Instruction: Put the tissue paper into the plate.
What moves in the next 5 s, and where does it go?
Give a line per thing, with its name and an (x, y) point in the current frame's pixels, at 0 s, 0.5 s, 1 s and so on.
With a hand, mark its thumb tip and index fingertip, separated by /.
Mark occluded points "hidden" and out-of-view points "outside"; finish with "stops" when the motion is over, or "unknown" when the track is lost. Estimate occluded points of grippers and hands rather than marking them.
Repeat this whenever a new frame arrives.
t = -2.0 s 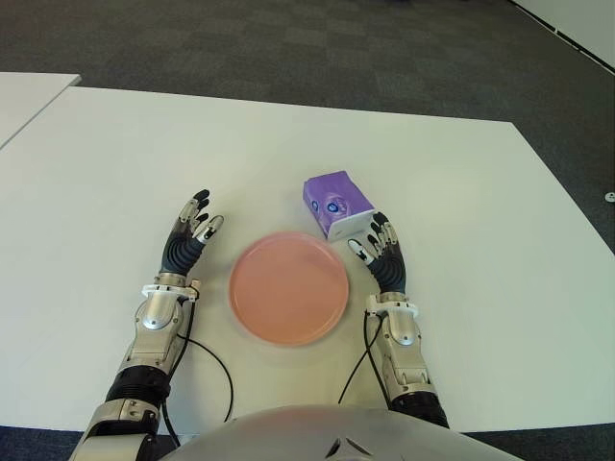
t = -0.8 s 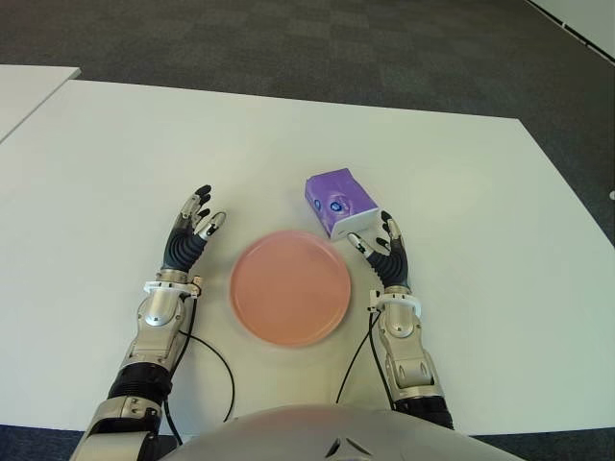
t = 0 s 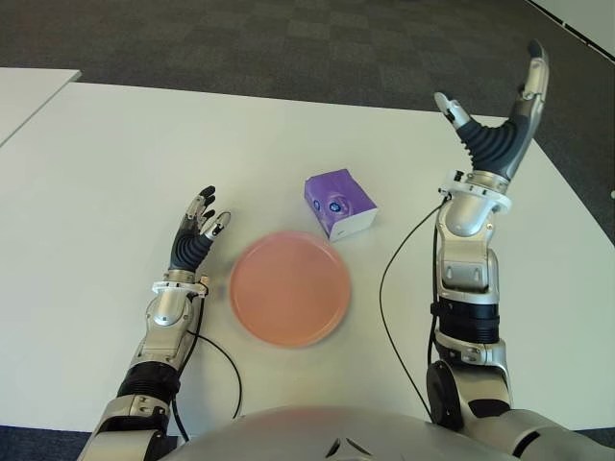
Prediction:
purple tissue pack: (338, 205) (338, 205) (338, 205) (338, 205) (338, 205) (343, 207) (350, 209) stops
right robot hand: (437, 94)/(532, 41) (411, 55)/(524, 0) (354, 107)/(398, 47) (331, 166)/(334, 114) (335, 203)/(326, 162) (346, 209)/(335, 175) (360, 200)/(349, 171) (373, 177)/(362, 148) (374, 179)/(365, 149) (374, 183)/(363, 148) (370, 197)/(354, 159)

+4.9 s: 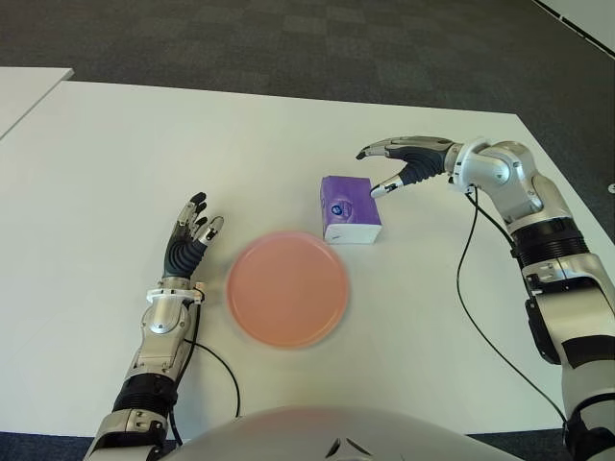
purple tissue pack: (350, 209) (350, 209) (350, 209) (350, 209) (350, 209) (350, 209) (350, 209) (349, 208) (347, 205) (341, 205) (334, 206)
right robot hand: (372, 195)/(357, 158) (361, 207)/(343, 165) (354, 219)/(334, 174) (346, 226)/(325, 178) (344, 227)/(324, 179) (345, 232)/(327, 187) (345, 232)/(330, 187) (343, 231)/(331, 188) (339, 230)/(328, 186) (334, 232)/(322, 188) (328, 236)/(315, 191)

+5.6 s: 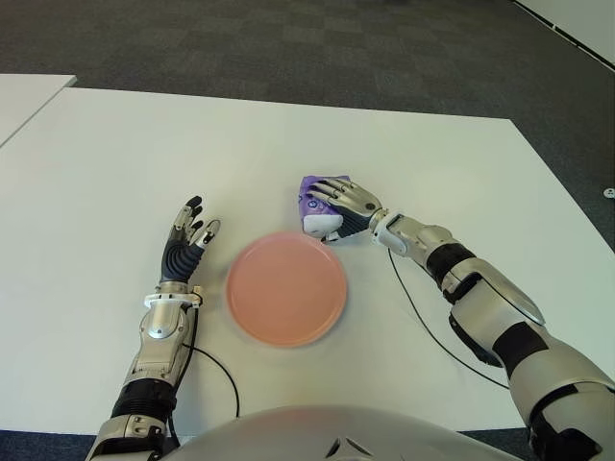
purple tissue pack: (326, 206) (326, 205) (326, 205) (327, 206) (330, 207) (331, 207) (332, 207) (337, 185) (345, 148) (335, 128) (326, 170)
right robot hand: (322, 240)/(307, 194) (320, 239)/(306, 193) (315, 235)/(310, 190) (313, 233)/(315, 190) (313, 235)/(319, 194) (313, 235)/(320, 195) (313, 235)/(321, 196) (320, 213)/(333, 171) (331, 176)/(351, 130) (335, 142)/(362, 92) (307, 161)/(327, 109)

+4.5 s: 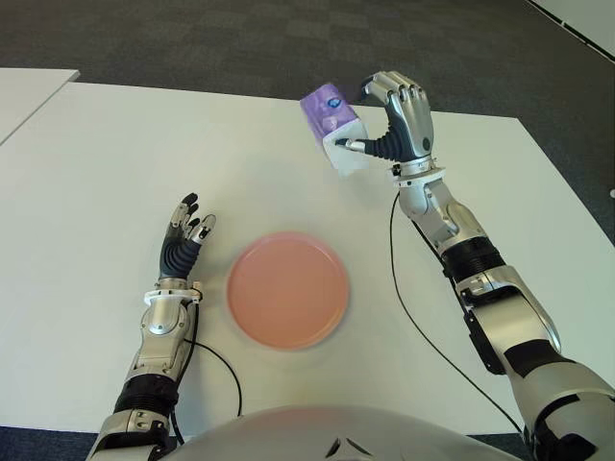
purple tissue pack: (335, 128) (326, 170) (323, 186) (323, 186) (323, 186) (323, 186) (323, 186) (323, 186) (323, 186) (322, 187) (327, 180)
right robot hand: (335, 142)/(362, 92) (307, 161)/(327, 109) (287, 203)/(294, 150) (295, 232)/(296, 183) (306, 213)/(318, 160) (319, 162)/(353, 100) (319, 149)/(362, 91) (307, 154)/(349, 107) (295, 167)/(332, 123) (278, 189)/(307, 145) (289, 173)/(316, 137)

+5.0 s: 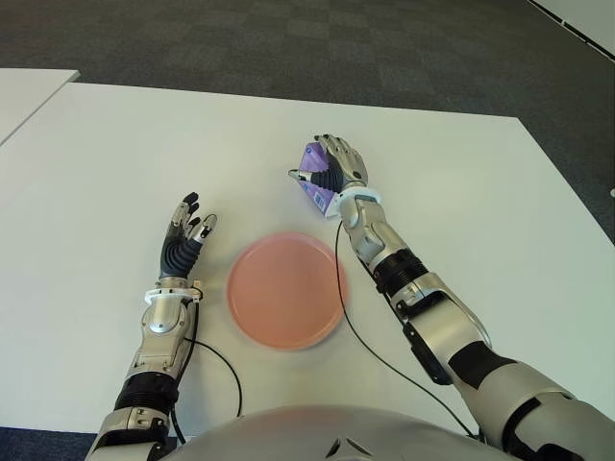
purple tissue pack: (327, 180) (328, 179) (332, 175) (332, 175) (330, 177) (327, 179) (326, 179) (318, 183) stops
right robot hand: (289, 173)/(316, 137) (298, 166)/(327, 139) (316, 155)/(347, 136) (318, 155)/(350, 136) (316, 158)/(347, 139) (313, 162)/(343, 141) (312, 168)/(341, 145) (301, 193)/(325, 157) (303, 199)/(322, 159) (305, 204)/(320, 161) (306, 209)/(318, 164)

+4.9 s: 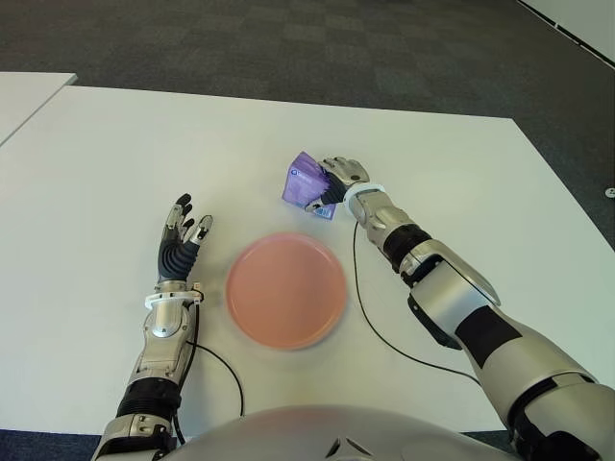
purple tissue pack: (314, 185) (313, 187) (311, 189) (309, 191) (309, 191) (319, 168) (323, 108) (307, 127) (291, 174) (297, 245) (303, 286)
right robot hand: (307, 208)/(318, 163) (306, 211)/(318, 165) (304, 213)/(319, 168) (301, 213)/(320, 170) (302, 212)/(322, 171) (312, 188)/(338, 149) (314, 138)/(353, 80) (302, 167)/(337, 91) (293, 218)/(316, 132) (309, 274)/(298, 199) (319, 307)/(289, 242)

